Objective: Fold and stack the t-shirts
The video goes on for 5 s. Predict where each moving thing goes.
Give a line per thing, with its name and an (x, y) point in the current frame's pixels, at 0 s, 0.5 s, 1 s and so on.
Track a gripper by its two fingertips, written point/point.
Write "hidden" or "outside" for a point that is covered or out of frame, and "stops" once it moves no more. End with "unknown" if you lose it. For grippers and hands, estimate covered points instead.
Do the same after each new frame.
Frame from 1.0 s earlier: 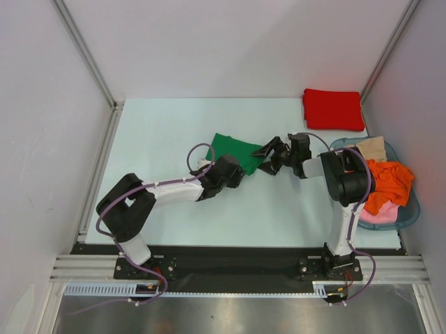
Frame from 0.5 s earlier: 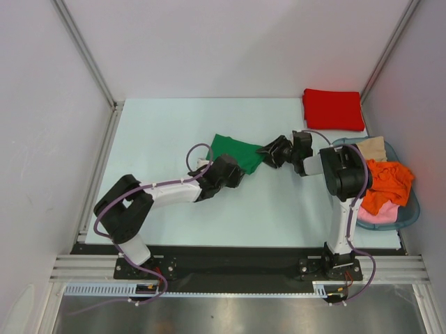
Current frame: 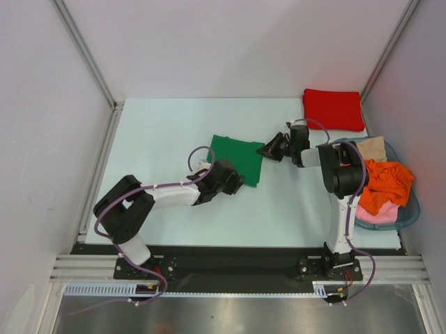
green folded t-shirt: (236, 160) (254, 157) (297, 137) (311, 112) (310, 111) (313, 109) (313, 103) (312, 98) (312, 95) (319, 96) (320, 97)
robot's left gripper: (242, 181)/(244, 177) (226, 185)/(232, 182) (223, 187)/(228, 185) (220, 188)/(225, 186) stops
robot's right gripper: (259, 152)/(259, 152) (277, 142)/(277, 142) (308, 117)/(308, 117) (316, 89)/(316, 89) (318, 89)/(318, 89) (322, 85)/(322, 85) (334, 75)/(334, 75) (326, 73)/(326, 73) (322, 72)/(322, 72) (329, 76)/(329, 76) (331, 75)/(331, 75)

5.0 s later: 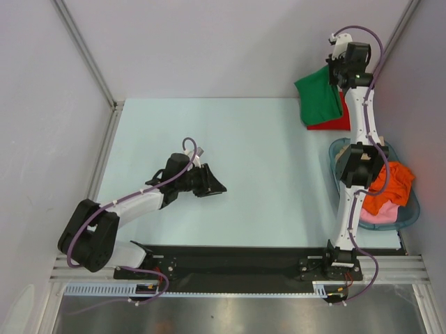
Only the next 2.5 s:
green folded t-shirt: (320, 97) (325, 102) (328, 105) stops
robot's left gripper: (221, 190)/(225, 189) (222, 194)/(226, 192) (223, 193)/(227, 192) (223, 192)/(226, 191) (213, 203)/(218, 201) (213, 205)/(216, 202)
robot's right gripper: (331, 75)/(331, 75) (335, 81)/(335, 81) (341, 84)/(341, 84) (337, 86)/(359, 81) (278, 94)/(300, 94) (267, 177)/(280, 187)

